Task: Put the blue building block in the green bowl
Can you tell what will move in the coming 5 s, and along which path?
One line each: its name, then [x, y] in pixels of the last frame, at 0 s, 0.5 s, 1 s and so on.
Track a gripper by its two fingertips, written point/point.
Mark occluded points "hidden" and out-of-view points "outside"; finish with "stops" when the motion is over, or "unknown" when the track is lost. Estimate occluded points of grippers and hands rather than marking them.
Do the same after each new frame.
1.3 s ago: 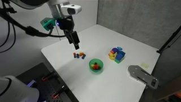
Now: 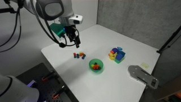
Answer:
small blue building block: [83, 58] [83, 58] [83, 58] [83, 58] [83, 58] [83, 58] [83, 58] [83, 58] [83, 58] [85, 57] [88, 56]
gripper: [77, 48]/[72, 42] [78, 48]/[72, 43] [80, 51]/[73, 46] [83, 54]/[77, 49] [85, 57]/[79, 53] [86, 58]/[80, 55] [87, 59]/[81, 56] [86, 59]/[81, 57] [85, 59]/[82, 58] [86, 58]/[84, 57] [89, 55]/[88, 54]

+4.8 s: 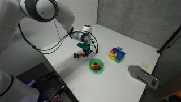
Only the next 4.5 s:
small blue building block: [87, 55] [90, 58] [93, 61] [96, 65] [96, 68] stops
gripper: [88, 56]/[86, 55] [91, 55]/[90, 54] [96, 58]/[94, 56] [97, 65]/[95, 63] [98, 63]/[93, 58] [95, 57]/[90, 52] [93, 52]/[87, 47] [89, 48]/[83, 43] [84, 40]/[77, 36] [76, 40]/[69, 35]

